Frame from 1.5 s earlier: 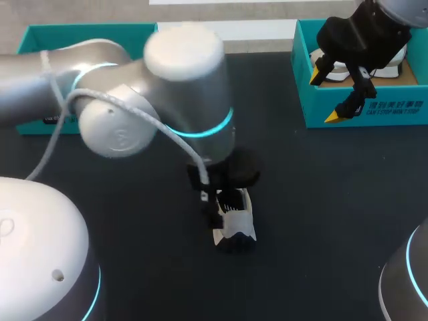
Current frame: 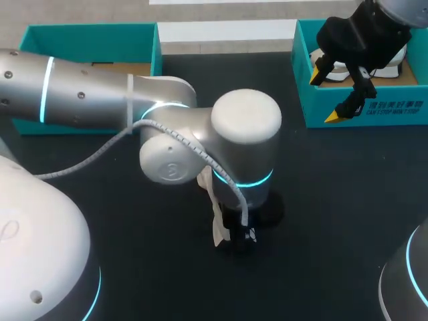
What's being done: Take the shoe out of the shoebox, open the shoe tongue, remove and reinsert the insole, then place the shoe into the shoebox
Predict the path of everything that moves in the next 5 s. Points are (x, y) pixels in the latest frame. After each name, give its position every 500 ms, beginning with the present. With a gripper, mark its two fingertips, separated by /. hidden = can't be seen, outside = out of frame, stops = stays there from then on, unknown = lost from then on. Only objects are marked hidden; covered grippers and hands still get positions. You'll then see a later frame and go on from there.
white sneaker with black logo: (227, 199) (218, 173) (208, 146) (198, 90) (187, 77) (150, 56) (94, 44) (56, 35) (45, 31) (34, 27) (30, 24)
robot's left gripper: (234, 237)/(237, 253) (229, 232)/(230, 238) (205, 190)/(204, 196) (187, 134)/(185, 140) (182, 130)/(180, 136) (130, 99)/(126, 104) (69, 87)/(64, 91) (37, 65)/(33, 69) (37, 67)/(32, 71) (27, 58)/(23, 62) (1, 56)/outside

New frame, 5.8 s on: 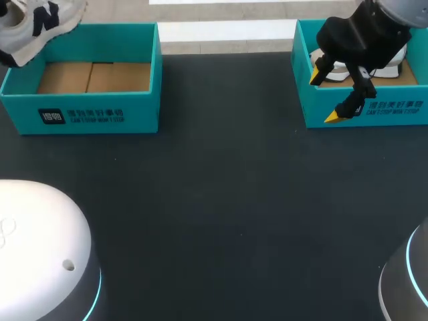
white sneaker with black logo: (37, 23) (49, 29) (51, 41) (60, 51) (68, 60) (77, 70) (83, 80) (87, 83) stops
robot's left gripper: outside outside outside (2, 51)/outside (16, 56)/(9, 55) (25, 75)/(18, 74) (33, 91)/(27, 90) (38, 98)/(32, 97) (52, 100)/(25, 95) (47, 85)/(18, 80) (32, 62)/(1, 61)

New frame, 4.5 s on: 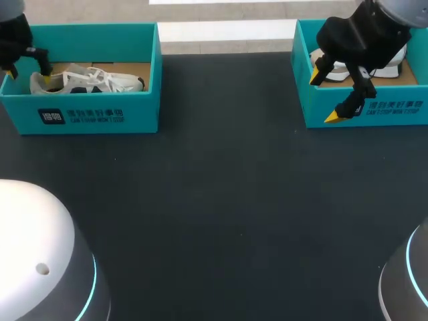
robot's left gripper: (47, 85)/(18, 80) (32, 62)/(1, 61) (18, 54)/outside stops
robot's right gripper: (328, 124)/(314, 90) (328, 124)/(314, 90) (338, 84)/(340, 54) (331, 62)/(351, 42) (338, 48)/(370, 36) (352, 16)/(387, 18) (369, 24)/(403, 22) (368, 23)/(401, 21) (386, 25)/(420, 22) (388, 34)/(417, 30) (390, 41)/(407, 38)

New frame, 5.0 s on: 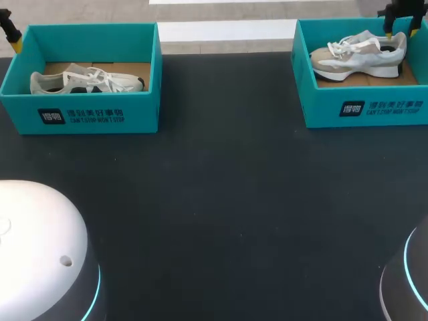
beige and white sneaker: (360, 58) (360, 58) (360, 58) (363, 51) (366, 39) (365, 17) (363, 5) (348, 11) (323, 24) (298, 37) (273, 67)
robot's right gripper: (390, 41)/(407, 38) (394, 49)/(411, 45) (392, 55)/(409, 51) (400, 54)/(404, 53) (409, 38)/(413, 37) (418, 7)/(422, 5) outside outside (374, 21)/(379, 19) (365, 35)/(370, 34) (363, 34)/(369, 33)

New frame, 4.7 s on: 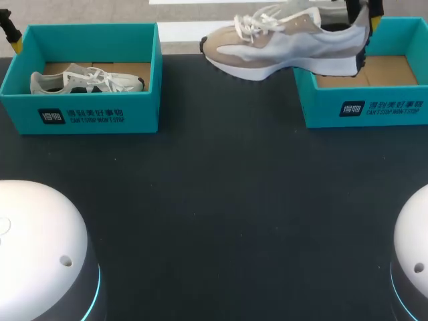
beige and white sneaker: (288, 43) (262, 83) (236, 123) (227, 159) (228, 187) (227, 198) (226, 205) stops
robot's right gripper: (364, 35)/(369, 33) (356, 51)/(362, 50) (306, 120)/(311, 119) (298, 157)/(303, 156) (290, 182)/(295, 181) (287, 194)/(291, 194) (275, 198)/(296, 195) (263, 184)/(300, 173) (269, 168)/(300, 142) (286, 172)/(301, 136) (278, 181)/(282, 146)

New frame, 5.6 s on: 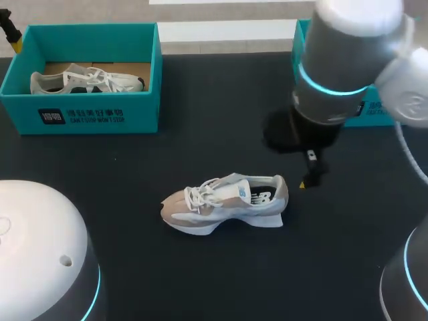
robot's left gripper: (18, 54)/outside (18, 54)/outside (18, 54)/outside (18, 54)/outside (18, 54)/outside (18, 54)/outside (18, 54)/outside (18, 54)/outside (18, 54)/outside (18, 54)/outside (30, 55)/outside
robot's right gripper: (305, 187)/(294, 153) (307, 184)/(296, 150) (312, 184)/(303, 151) (321, 190)/(314, 158) (323, 199)/(316, 167) (317, 202)/(312, 170) (293, 213)/(289, 182) (272, 222)/(268, 191) (260, 224)/(257, 196) stops

